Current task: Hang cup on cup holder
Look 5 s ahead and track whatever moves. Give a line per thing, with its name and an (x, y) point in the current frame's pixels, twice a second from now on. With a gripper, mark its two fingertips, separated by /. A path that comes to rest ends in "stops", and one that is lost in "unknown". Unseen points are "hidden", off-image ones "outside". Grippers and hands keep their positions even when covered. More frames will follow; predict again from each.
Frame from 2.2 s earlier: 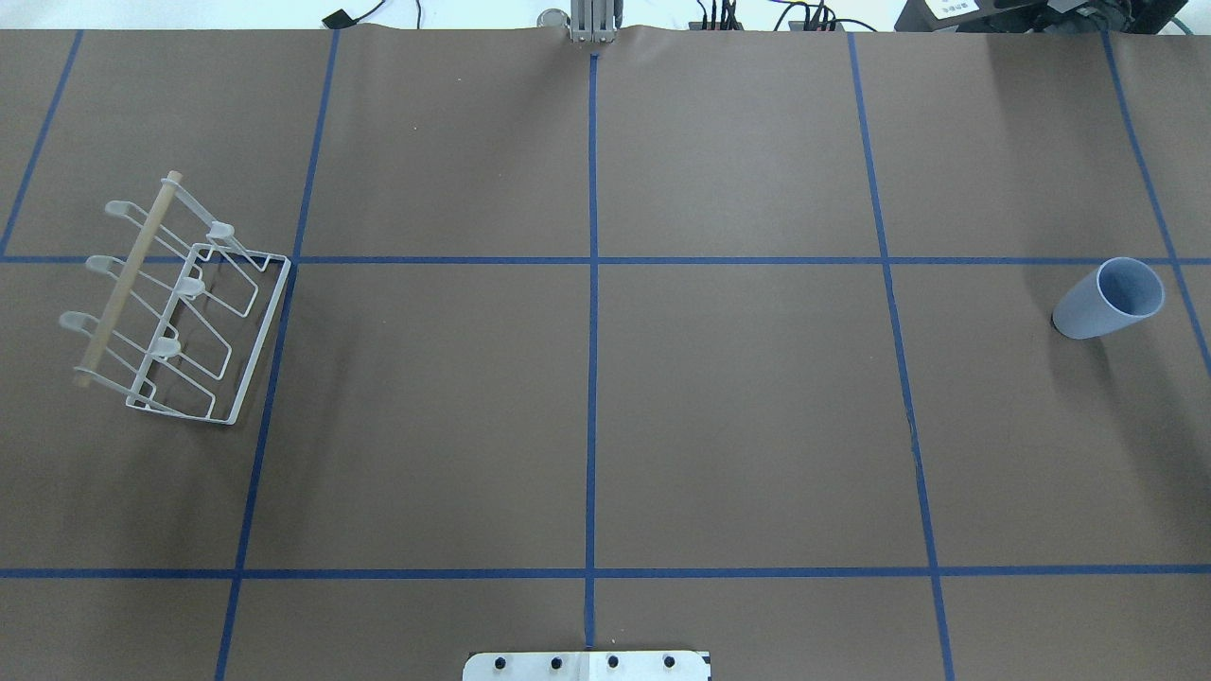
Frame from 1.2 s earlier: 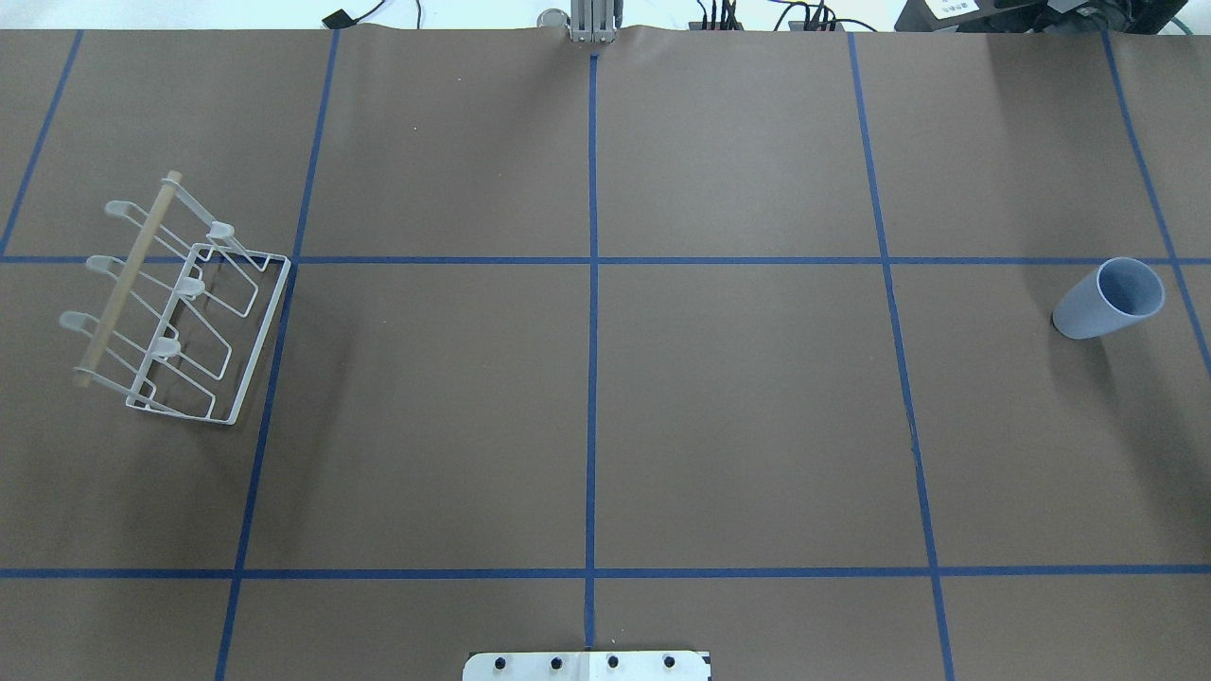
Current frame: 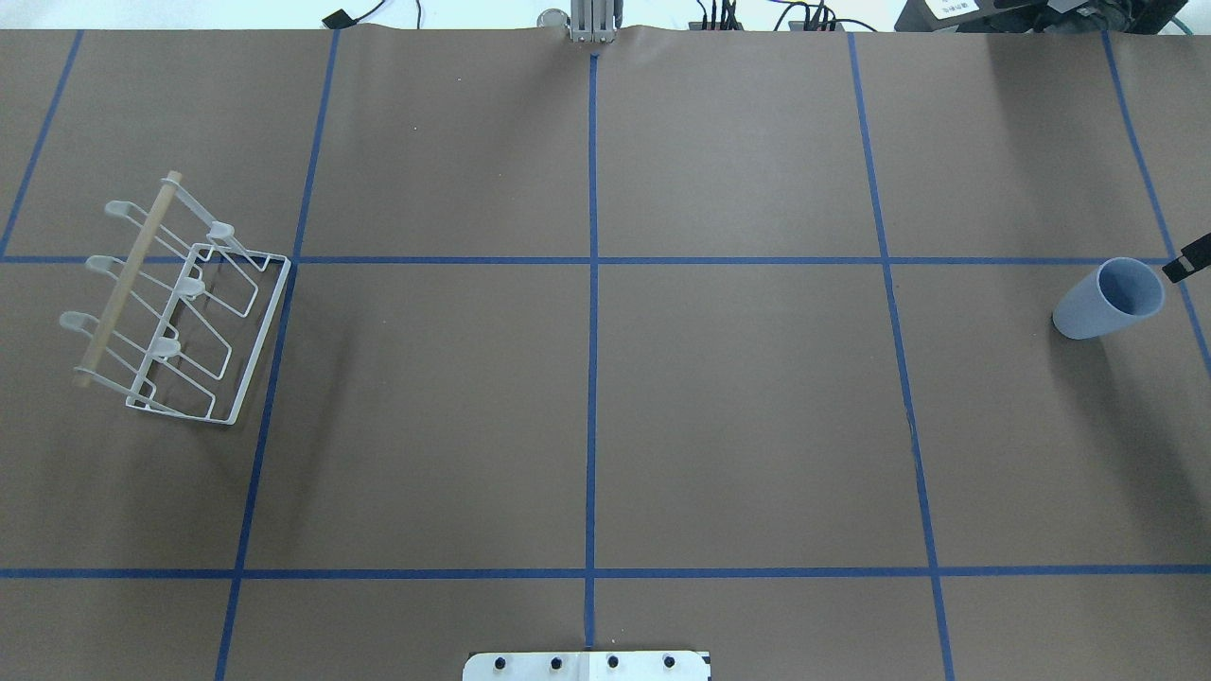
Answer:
light blue cup: (1107, 299) (1107, 299) (1107, 299) (1104, 300) (1074, 270) (1032, 225) (967, 146) (875, 122) (763, 153) (724, 176) (698, 193)
robot's left gripper: outside outside outside outside outside outside outside (32, 131)/(70, 81) (190, 115)/(209, 30) (408, 160)/(424, 55) (511, 166)/(510, 27)
robot's right gripper: (1170, 274)/outside (1143, 277)/(1194, 259) (1124, 292)/(1172, 275) (1130, 294)/(1145, 288) (1114, 275)/(1116, 274) (1066, 224)/(1068, 224) (1006, 146)/(1008, 147) (914, 127)/(917, 129) (799, 180)/(800, 182) (760, 197)/(761, 200) (735, 215)/(735, 217)

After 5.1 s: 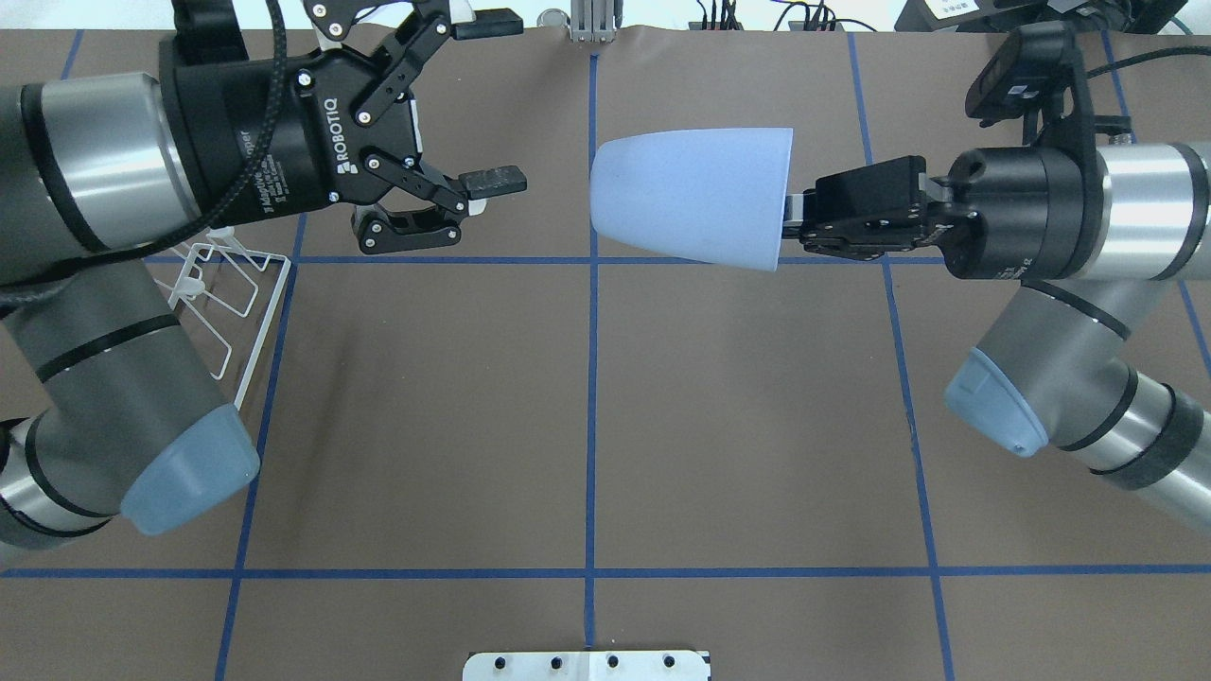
light blue cup: (694, 195) (705, 193) (709, 191) (706, 196) (704, 202) (697, 217) (696, 221) (699, 222) (693, 224) (646, 205) (542, 168)
robot's left gripper: (522, 170)/(518, 28) (556, 194)/(546, 45) (573, 226)/(568, 82) (603, 259)/(603, 116) (622, 264)/(626, 122) (631, 264)/(636, 134) (645, 261)/(651, 151) (647, 260)/(653, 154) (640, 265)/(647, 161) (606, 239)/(614, 135) (490, 188)/(515, 107)
robot's right gripper: (731, 218)/(731, 220) (733, 216)/(732, 218) (736, 215)/(735, 217) (733, 220)/(732, 222) (732, 225)/(731, 228) (724, 240)/(723, 242) (720, 246)/(719, 248) (723, 237)/(718, 250) (770, 211)/(749, 251) (864, 164)/(845, 205) (992, 78)/(994, 103)

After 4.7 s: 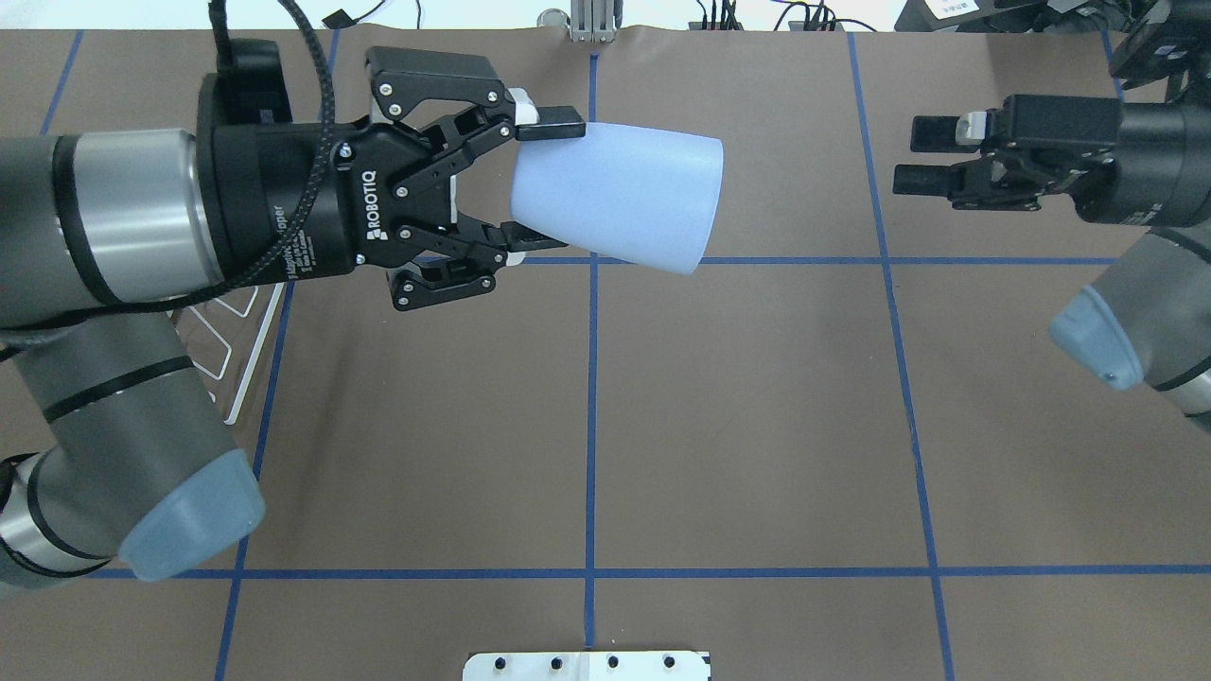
light blue cup: (619, 195) (507, 155) (399, 127) (291, 101) (203, 128) (157, 123) (192, 155) (213, 181) (213, 194) (217, 208) (243, 243)
robot's left gripper: (567, 224)/(580, 127) (457, 170)/(487, 94) (332, 104)/(377, 44) (234, 83)/(291, 44) (144, 100)/(209, 81) (97, 85)/(170, 82) (139, 113)/(209, 115) (168, 144)/(236, 149) (168, 156)/(233, 160) (178, 172)/(241, 176) (156, 192)/(237, 198)
robot's right gripper: (905, 134)/(890, 175) (1026, 57)/(1040, 76) (1096, 43)/(1140, 49) (1089, 52)/(1150, 71) (1112, 115)/(1187, 115) (1172, 153)/outside (1186, 159)/outside (1186, 160)/outside (1186, 162)/outside stops

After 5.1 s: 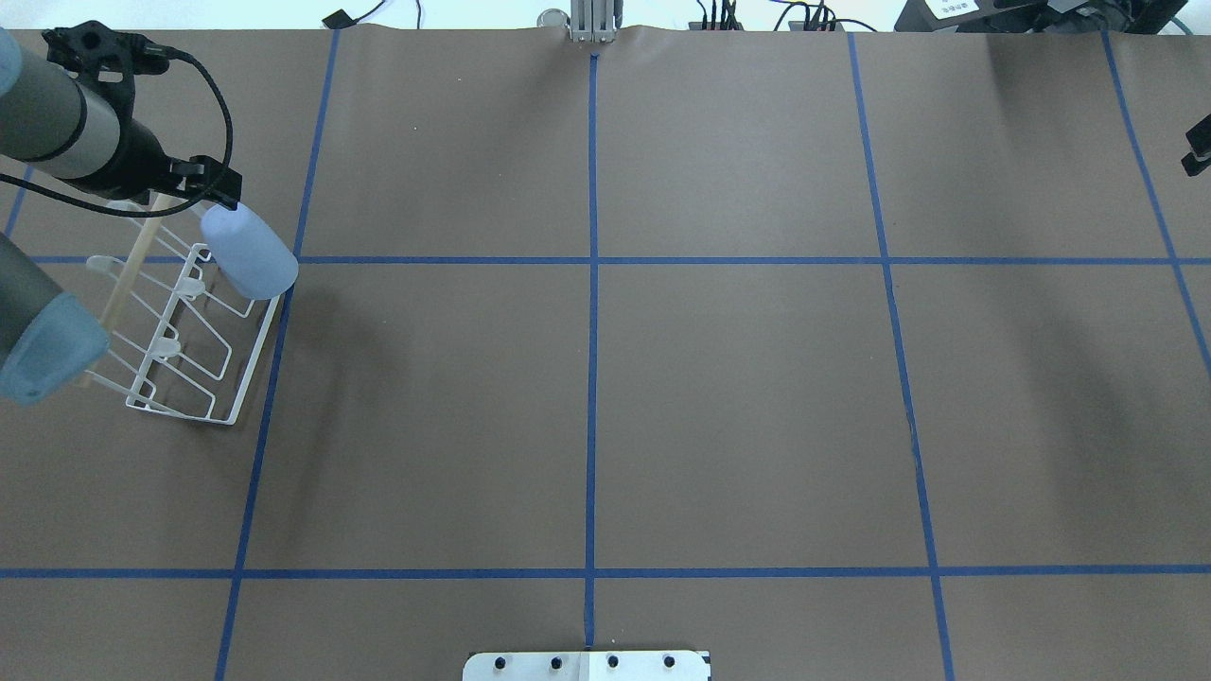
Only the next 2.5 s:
robot's left gripper: (154, 193)/(236, 199) (96, 170)/(178, 179) outside outside outside outside
robot's right gripper: (1189, 169)/outside outside outside outside outside outside

